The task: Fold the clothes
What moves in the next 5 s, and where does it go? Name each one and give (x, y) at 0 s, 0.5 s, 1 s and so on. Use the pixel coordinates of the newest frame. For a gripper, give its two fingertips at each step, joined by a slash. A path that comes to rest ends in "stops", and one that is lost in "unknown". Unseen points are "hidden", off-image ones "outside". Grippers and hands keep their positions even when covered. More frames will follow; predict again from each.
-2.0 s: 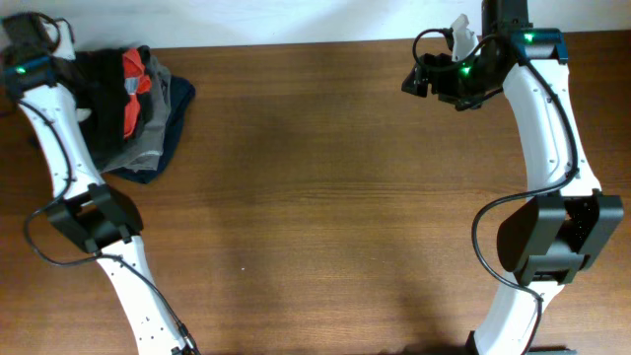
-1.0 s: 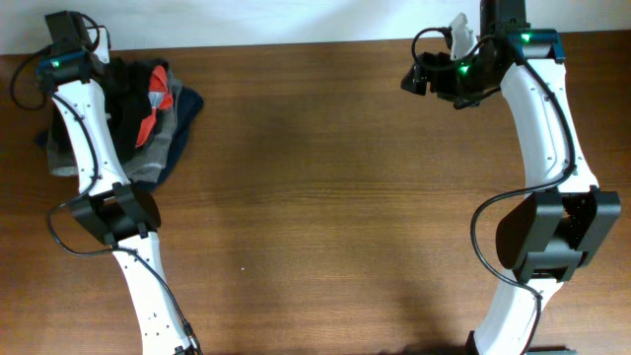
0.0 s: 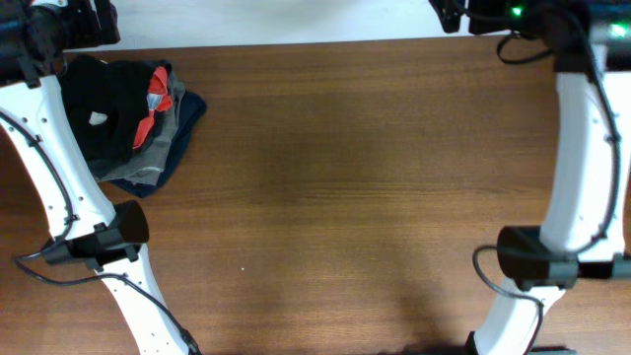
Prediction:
robot's left gripper: (57, 19)/(116, 13) (65, 33)/(123, 26) (68, 39)/(125, 32) (68, 39)/(125, 32) (68, 39)/(125, 32) (68, 39)/(125, 32) (68, 39)/(125, 32) (68, 39)/(125, 32) (68, 39)/(125, 32) (74, 40)/(130, 33) (116, 71)/(170, 70)
robot's right gripper: outside (452, 0)/outside outside (452, 42)/(526, 24) (458, 171)/(520, 159) (434, 215)/(487, 200) (425, 223)/(475, 208) stops

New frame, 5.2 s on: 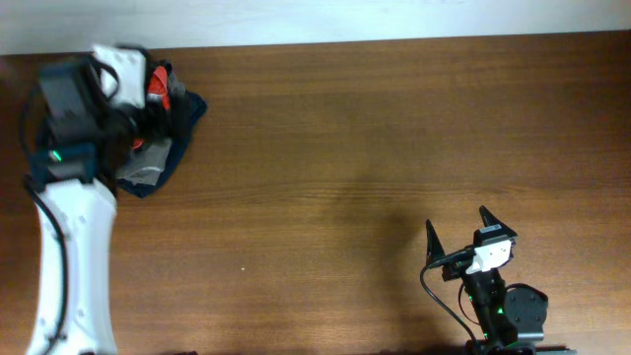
robot's left gripper: (138, 101)/(191, 107) (175, 148)/(228, 169) (175, 198)/(230, 216) (176, 216)/(230, 231) stops

